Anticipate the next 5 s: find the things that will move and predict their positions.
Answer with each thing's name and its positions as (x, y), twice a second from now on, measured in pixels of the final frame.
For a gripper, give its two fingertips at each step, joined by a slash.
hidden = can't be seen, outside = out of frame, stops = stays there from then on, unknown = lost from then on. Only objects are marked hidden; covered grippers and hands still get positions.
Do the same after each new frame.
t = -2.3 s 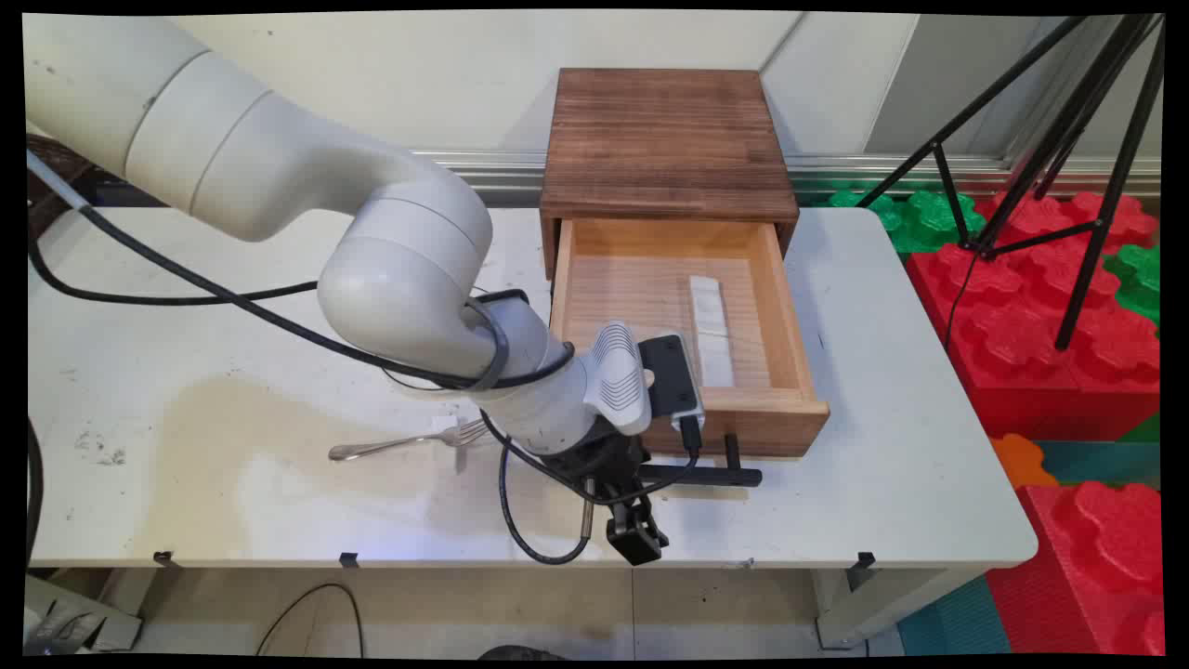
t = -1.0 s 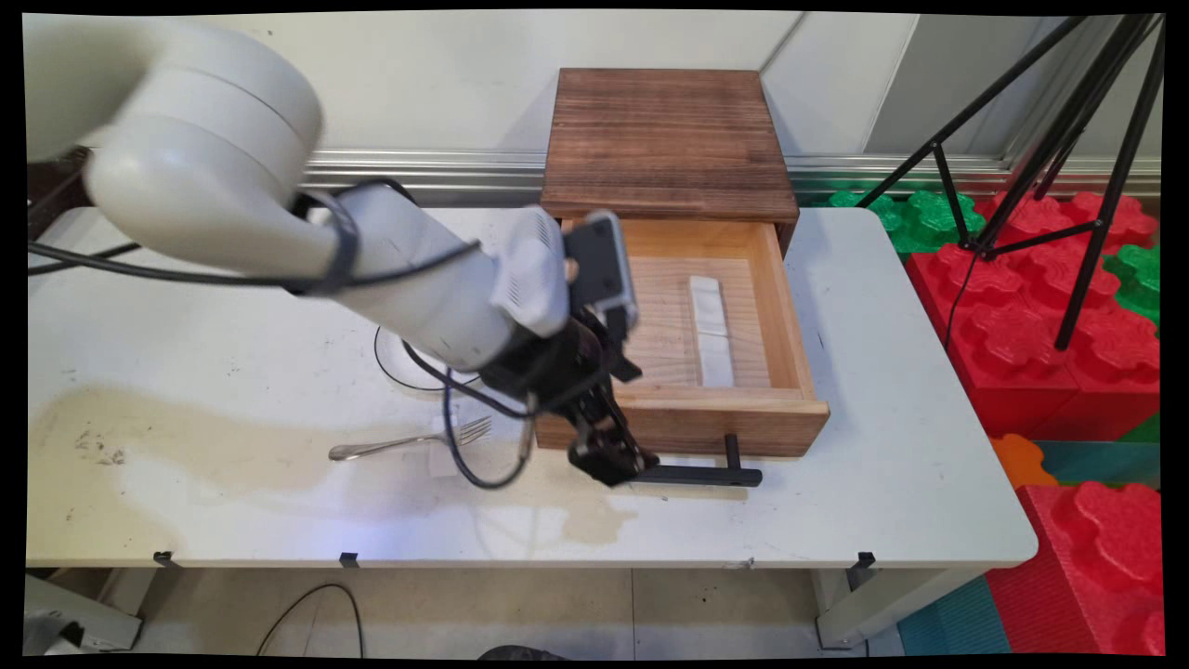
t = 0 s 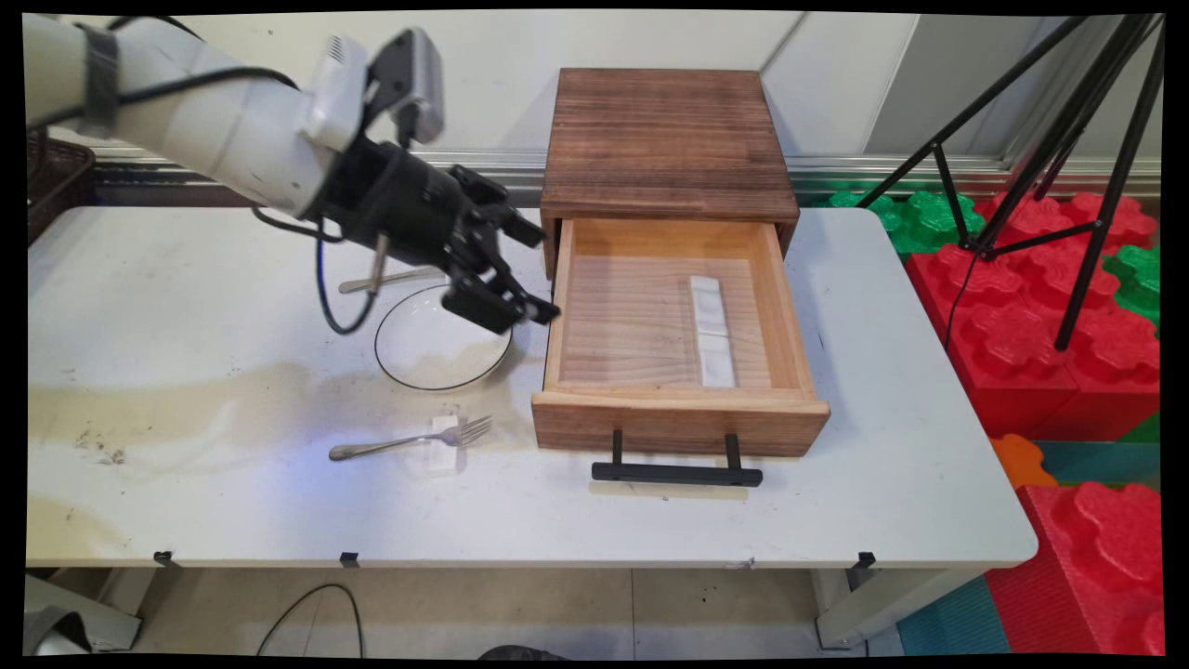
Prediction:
black robot gripper: (556, 314)/(541, 240) (513, 282)/(502, 211) (492, 250)/(481, 184) (474, 233)/(463, 171) (452, 227)/(443, 168) (431, 222)/(423, 166) (416, 243)/(410, 189) (410, 261)/(408, 208) (413, 274)/(413, 224) (419, 281)/(420, 234) (423, 286)/(424, 240)

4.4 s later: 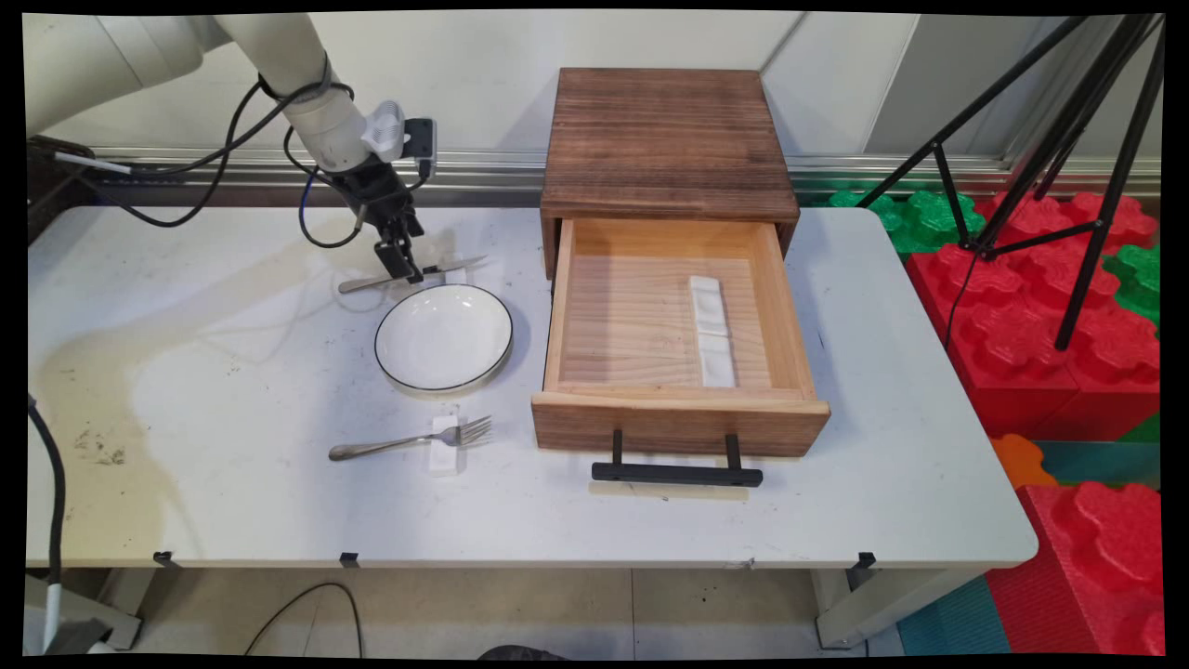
silver table knife: (411, 275) (411, 275) (411, 274) (409, 271) (399, 259) (388, 234) (389, 196) (405, 152) (445, 140) (507, 155) (578, 177)
black robot gripper: (418, 281)/(420, 232) (422, 285)/(423, 239) (426, 286)/(426, 248) (425, 278)/(425, 259) (415, 263)/(414, 253) (406, 236)/(404, 226) (407, 199)/(405, 187) (421, 157)/(419, 145) (460, 146)/(458, 132) (520, 162)/(520, 147) (591, 184)/(590, 170)

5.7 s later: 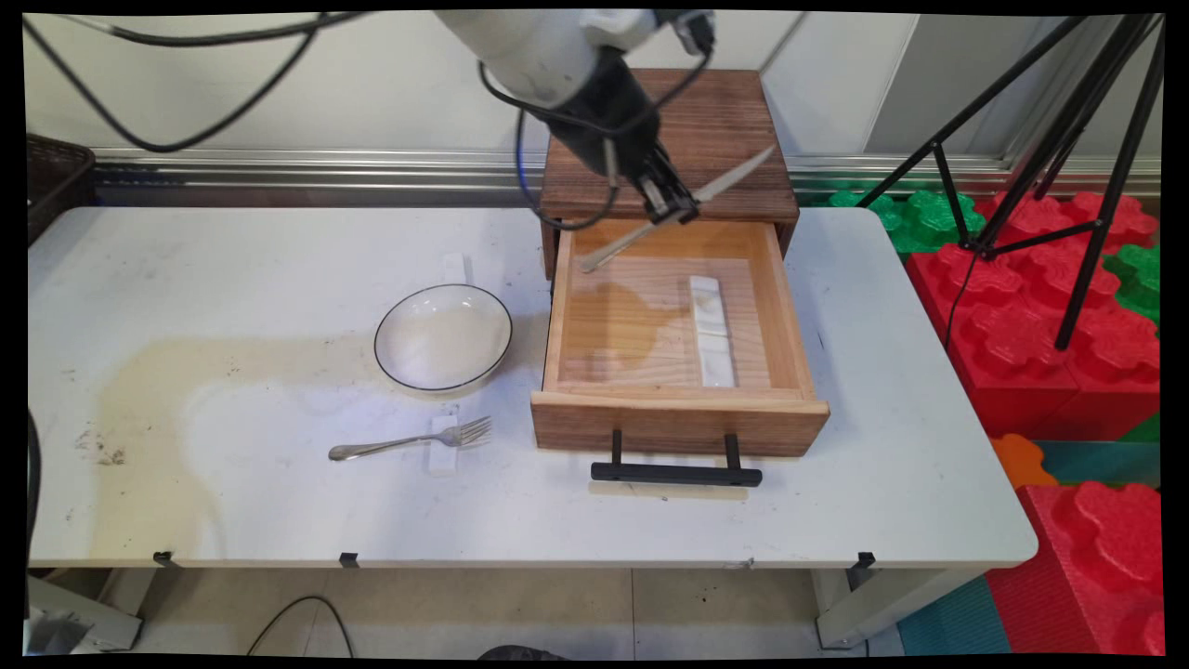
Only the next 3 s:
silver table knife: (678, 210) (702, 234) (704, 253) (695, 268) (686, 277) (682, 287) (682, 294)
black robot gripper: (691, 217)/(689, 204) (716, 238)/(713, 227) (717, 257)/(715, 246) (708, 272)/(706, 261) (698, 284)/(696, 272) (692, 294)/(690, 284) (691, 299)/(689, 290)

